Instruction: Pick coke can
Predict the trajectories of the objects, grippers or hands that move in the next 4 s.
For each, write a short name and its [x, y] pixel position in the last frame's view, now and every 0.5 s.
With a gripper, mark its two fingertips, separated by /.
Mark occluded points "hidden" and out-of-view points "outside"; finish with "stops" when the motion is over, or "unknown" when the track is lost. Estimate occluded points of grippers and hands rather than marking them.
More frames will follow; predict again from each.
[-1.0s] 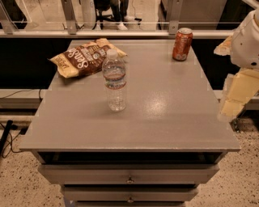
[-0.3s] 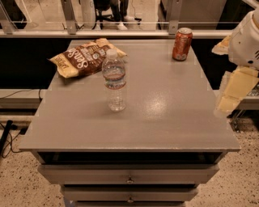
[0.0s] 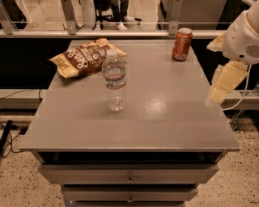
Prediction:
robot gripper with yellow fingers: [210, 104]/[208, 47] [191, 84]/[199, 42] [184, 76]/[195, 40] [184, 73]/[196, 39] [186, 66]/[201, 38] [182, 60]/[196, 36] [177, 53]/[189, 34] [174, 48]/[183, 35] [173, 44]/[178, 37]

